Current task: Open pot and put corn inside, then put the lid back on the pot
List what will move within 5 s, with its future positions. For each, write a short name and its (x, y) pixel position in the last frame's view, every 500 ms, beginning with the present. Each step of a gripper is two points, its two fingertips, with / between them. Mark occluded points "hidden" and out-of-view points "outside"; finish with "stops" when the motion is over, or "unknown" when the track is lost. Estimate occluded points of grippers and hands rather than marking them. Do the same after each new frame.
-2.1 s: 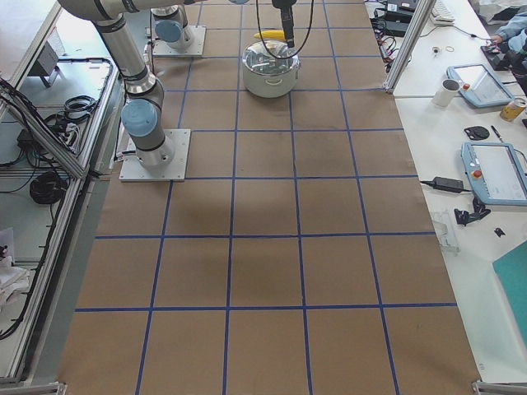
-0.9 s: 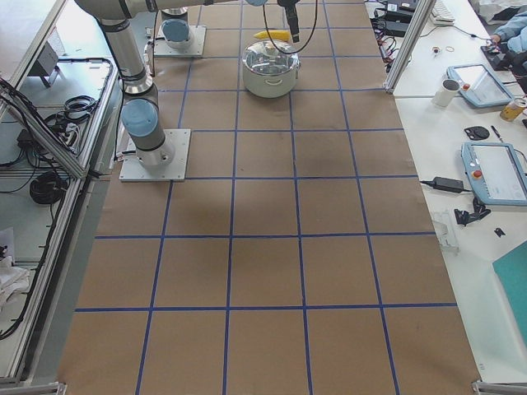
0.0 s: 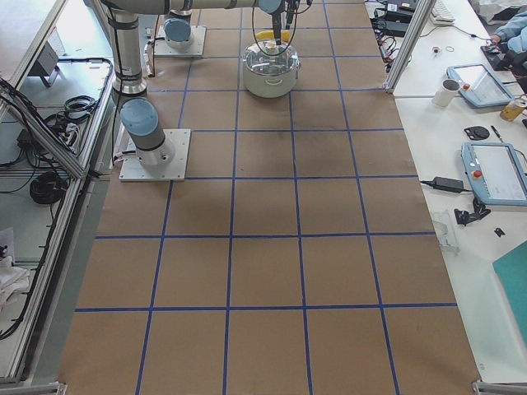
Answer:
glass pot lid: (270, 57) (270, 57) (270, 57) (270, 57) (269, 57) (270, 57) (280, 61) (290, 65) (293, 74) (296, 85) (297, 88)
yellow corn cob: (272, 35) (272, 35) (272, 34) (275, 22) (279, 11) (282, 1) hidden hidden hidden (271, 45) (271, 51)
black robot gripper: (278, 45)/(278, 41) (277, 50)/(277, 46) (275, 55)/(275, 51) (273, 55)/(273, 51) (271, 54)/(271, 50) (271, 54)/(271, 51) (281, 58)/(281, 54) (292, 61)/(292, 58) (296, 71)/(296, 67) (299, 81)/(300, 77) (300, 85)/(301, 81)

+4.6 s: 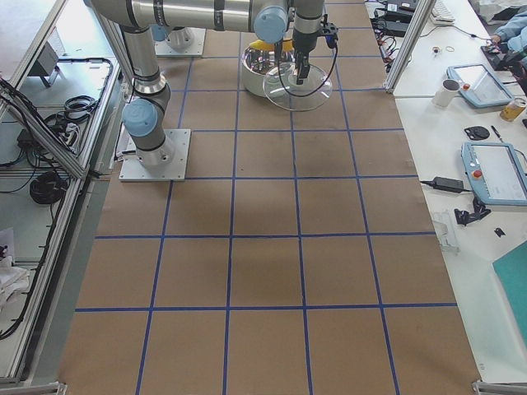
glass pot lid: (297, 87) (297, 88) (297, 90) (297, 90) (298, 87) (296, 79) (289, 62) (279, 55) (270, 48) (270, 50) (270, 53)
yellow corn cob: (271, 45) (271, 53) (270, 61) (270, 67) stops
black robot gripper: (300, 84)/(301, 80) (300, 85)/(301, 81) (300, 86)/(301, 82) (300, 86)/(301, 82) (300, 84)/(301, 80) (298, 76)/(298, 72) (291, 59)/(291, 56) (281, 52)/(281, 49) (271, 46)/(271, 42) (271, 48)/(271, 45) (272, 51)/(272, 47)

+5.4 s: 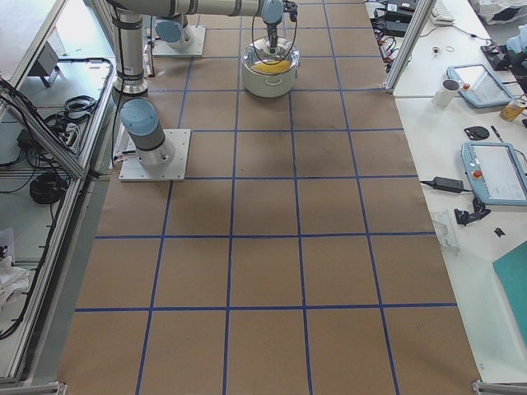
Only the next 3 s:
black robot gripper: (273, 53)/(273, 49) (272, 53)/(272, 49) (272, 54)/(272, 49) (281, 55)/(281, 51) (290, 57)/(289, 53) (297, 58)/(296, 53) (301, 58)/(300, 53)

